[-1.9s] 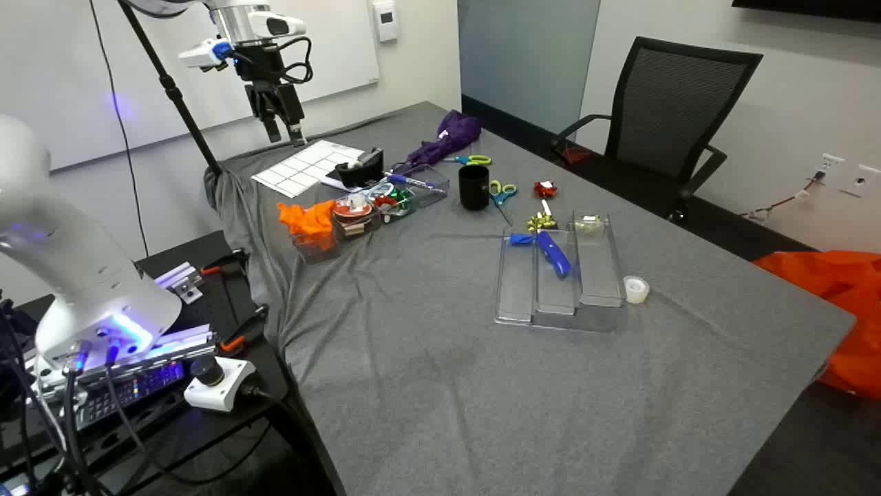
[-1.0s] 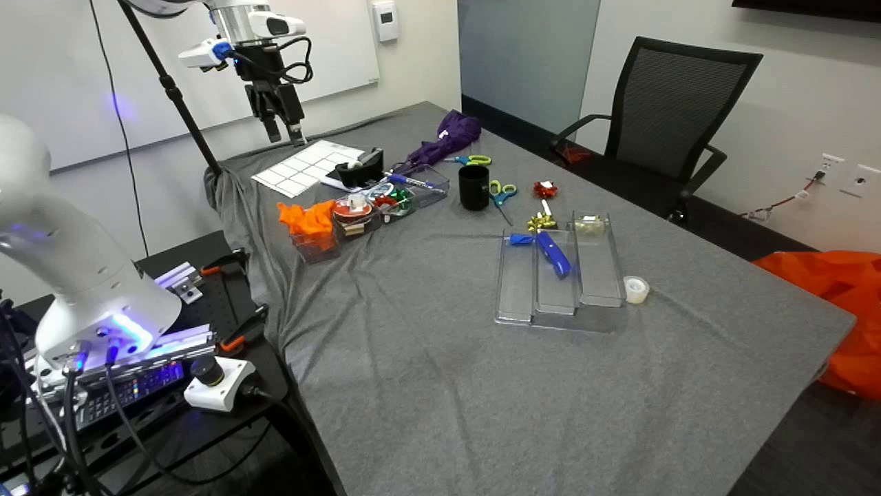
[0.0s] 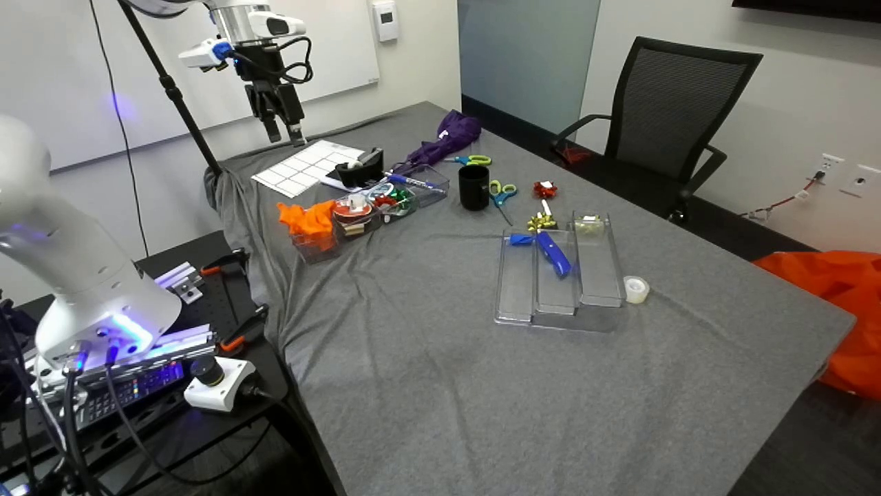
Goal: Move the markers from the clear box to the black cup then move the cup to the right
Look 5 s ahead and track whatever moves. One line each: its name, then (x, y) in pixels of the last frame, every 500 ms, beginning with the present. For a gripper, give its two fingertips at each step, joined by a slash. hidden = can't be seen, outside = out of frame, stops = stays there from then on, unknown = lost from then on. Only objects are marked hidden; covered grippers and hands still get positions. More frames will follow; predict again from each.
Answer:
gripper: (300, 143)/(278, 139) (300, 143)/(278, 139) (300, 143)/(278, 139) (298, 140)/(278, 135) (326, 117)/(315, 101) (369, 132)/(367, 113) (378, 136)/(377, 118) (391, 148)/(392, 132) (402, 176)/(402, 160) (406, 187)/(405, 172) (407, 182)/(406, 175)

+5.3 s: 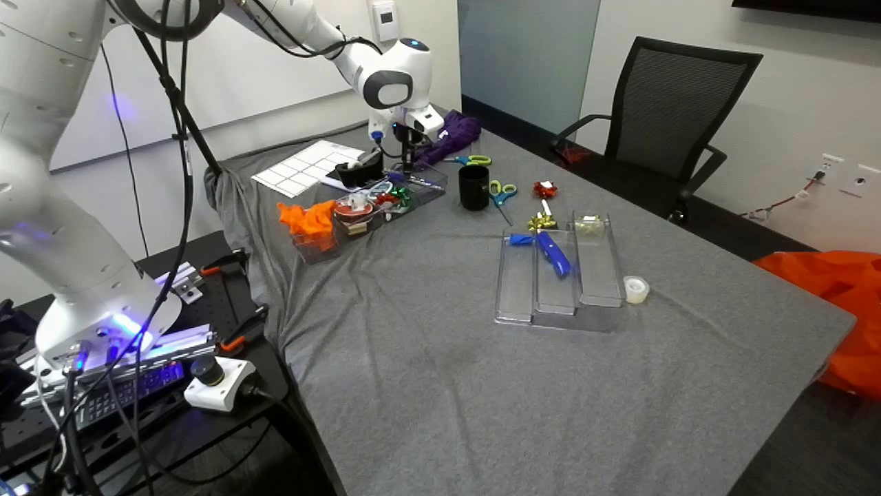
blue-capped gray marker: (416, 182) (416, 182) (416, 182) (416, 182) (416, 182) (416, 182) (416, 181) (416, 168) (411, 151) (404, 124) (415, 102)
gripper: (408, 178)/(408, 176) (408, 178)/(408, 176) (409, 182)/(409, 176) (421, 191)/(420, 181) (420, 187)/(420, 183) (420, 193)/(420, 186) (419, 199)/(418, 192) (419, 193)/(419, 190) (414, 164)/(414, 161) (399, 138)/(400, 135) (416, 113)/(419, 109)

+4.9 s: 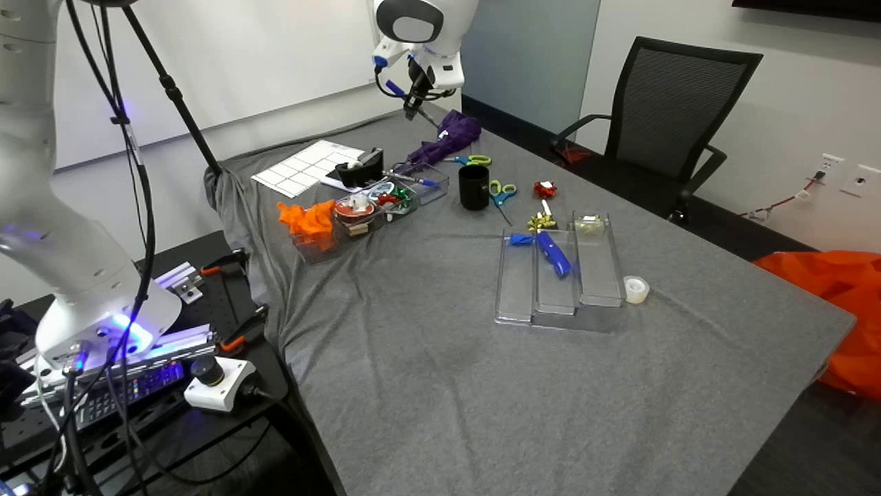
blue-capped gray marker: (413, 106) (421, 91) (431, 100) (444, 122) (458, 145) (461, 158) (466, 168) (469, 175) stops
gripper: (410, 120)/(413, 115) (419, 106)/(422, 102) (425, 113)/(428, 110) (449, 155)/(453, 152) (456, 157)/(460, 153) (458, 165)/(463, 161) (455, 170)/(470, 159) (457, 159)/(479, 140) (450, 154)/(467, 133) (440, 149)/(453, 129) (441, 151)/(452, 130)

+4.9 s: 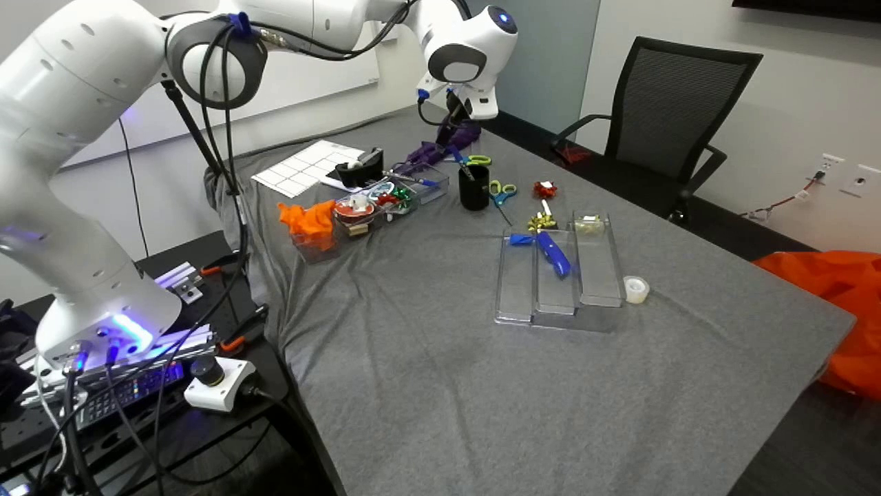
blue-capped gray marker: (412, 179) (412, 179) (412, 179) (412, 179) (412, 179) (412, 179) (413, 179) (413, 166) (402, 152) (392, 133) (411, 116)
gripper: (441, 151)/(453, 130) (429, 154)/(434, 134) (419, 174)/(418, 156) (420, 189)/(416, 171) (419, 188)/(416, 178) (415, 194)/(414, 189) (415, 192)/(415, 188) (417, 179)/(416, 176) (403, 165)/(403, 161) (393, 150)/(394, 146) (404, 132)/(407, 128)

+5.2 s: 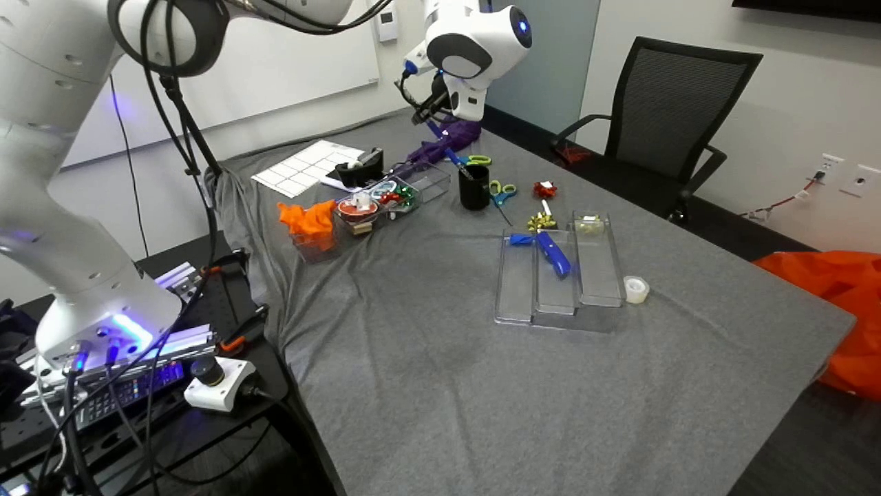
blue-capped gray marker: (420, 109) (435, 113) (440, 116) (447, 124) (456, 143) (461, 159) (464, 166) stops
gripper: (415, 124)/(418, 121) (429, 120)/(433, 118) (432, 125)/(436, 123) (439, 132)/(443, 130) (450, 151)/(455, 149) (449, 151)/(454, 148) (456, 158)/(460, 155) (461, 168)/(466, 165) (457, 177)/(474, 167) (455, 165)/(479, 148) (466, 170)/(494, 156)

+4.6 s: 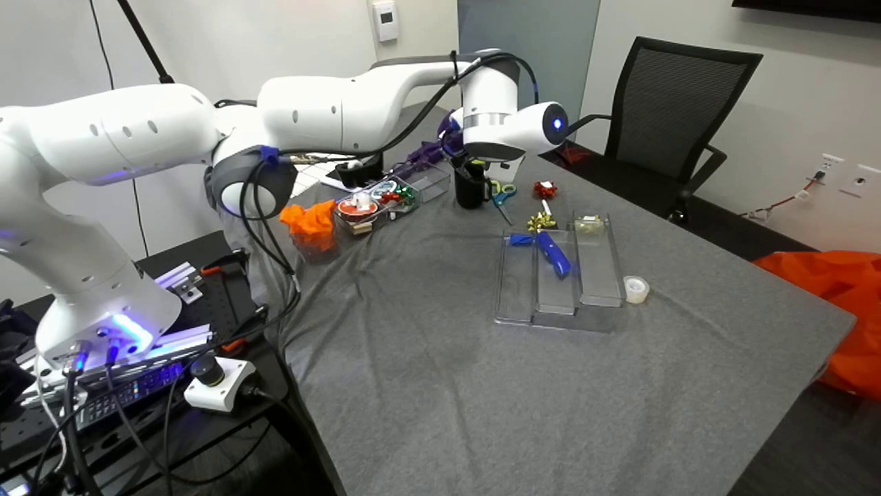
gripper: (455, 163)/(480, 146) (469, 174)/(497, 161) (467, 188)/(494, 176) (469, 188)/(493, 174) (469, 194)/(493, 181) (471, 202)/(493, 189) (477, 204)/(488, 198) (480, 204)/(485, 201) (480, 205)/(484, 202) (479, 214)/(483, 211) (483, 222)/(485, 218)

